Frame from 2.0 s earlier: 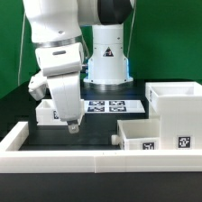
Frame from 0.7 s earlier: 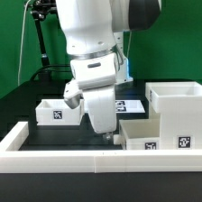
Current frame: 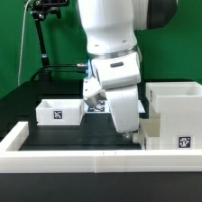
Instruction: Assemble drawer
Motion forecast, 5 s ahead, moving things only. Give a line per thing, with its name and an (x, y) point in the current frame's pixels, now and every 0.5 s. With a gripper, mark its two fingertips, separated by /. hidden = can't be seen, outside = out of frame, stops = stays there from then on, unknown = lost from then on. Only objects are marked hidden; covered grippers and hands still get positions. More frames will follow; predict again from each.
white drawer with knob: (162, 137) (169, 136) stops
gripper: (127, 137)/(123, 122) (134, 137)/(130, 121) (114, 131)/(113, 116) (105, 117)/(107, 104) (104, 112)/(108, 99) (98, 102)/(106, 91) (94, 96)/(104, 86) (95, 96)/(104, 86) (79, 95)/(93, 86) (66, 97)/(86, 90) (66, 97)/(86, 90)

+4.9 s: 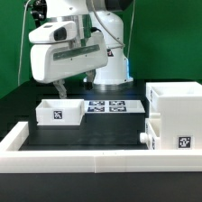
gripper: (66, 97)/(86, 90) (55, 96)/(82, 92) (57, 96)/(85, 94) (71, 101)/(98, 99) (75, 102)/(102, 100) (69, 102)/(96, 101) (67, 104)/(93, 102) (69, 105)/(95, 104) (71, 110)/(96, 108) (72, 111)/(98, 109) (72, 113)/(97, 112)

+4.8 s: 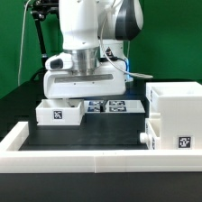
white drawer with knob: (60, 112) (60, 112) (60, 112) (60, 112) (60, 113) (68, 104) (74, 99) (78, 99) (86, 98) stops
gripper: (73, 113)/(99, 112) (70, 113)/(96, 112) (69, 114)/(91, 112) (79, 113)/(81, 113) (79, 113)/(81, 113) (83, 110)/(85, 110) (90, 96)/(92, 96) (88, 97)/(90, 97) (86, 96)/(87, 95) (76, 97)/(76, 97) (73, 99)/(73, 99)

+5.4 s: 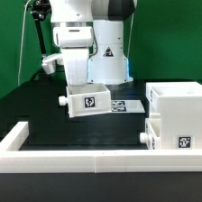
white drawer with knob: (88, 100) (103, 105) (113, 109) (120, 111) (125, 113) (128, 116) (130, 119) (131, 119) (130, 120) (131, 122) (124, 116)
gripper: (75, 100)/(75, 99) (98, 106)/(98, 106) (99, 108)/(99, 107) (106, 109)/(105, 109) (113, 114)/(113, 113) (117, 114)/(117, 114) (117, 117)/(117, 116) (117, 117)/(117, 117) (115, 119)/(115, 118) (117, 121)/(117, 120) (109, 115)/(109, 114)

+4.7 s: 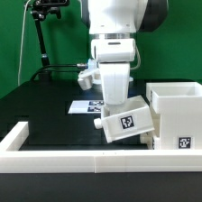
white drawer with knob: (126, 119) (122, 114) (124, 109) (124, 108) (124, 108) (125, 106) (130, 100) (122, 104) (108, 111) (100, 112) (86, 115)
white drawer with knob: (169, 137) (169, 137) (169, 137) (169, 137) (169, 137) (170, 137) (171, 132) (167, 134) (168, 136) stops
white drawer housing: (177, 117) (177, 117) (177, 117) (177, 117) (177, 117) (177, 117) (182, 114) (176, 116) stops
gripper: (114, 119)/(114, 119) (109, 113)/(109, 112) (111, 114)/(111, 114) (112, 114)/(112, 114) (112, 115)/(112, 115) (114, 116)/(114, 116) (126, 114)/(126, 114) (118, 116)/(119, 116) (106, 114)/(106, 114) (97, 113)/(97, 113) (83, 114)/(83, 113)

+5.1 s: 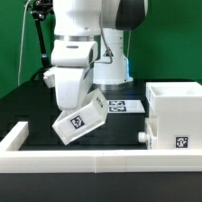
white drawer with knob: (81, 116) (76, 127) (73, 134) stops
gripper: (78, 116)/(79, 115) (73, 123)/(74, 123) (71, 128)/(76, 118) (70, 129)/(75, 115) (70, 129)/(71, 114) (69, 130)/(70, 115) (67, 130)/(68, 122) (71, 132)/(68, 123) (69, 133)/(66, 124) (65, 135)/(62, 125) (60, 133)/(59, 128)

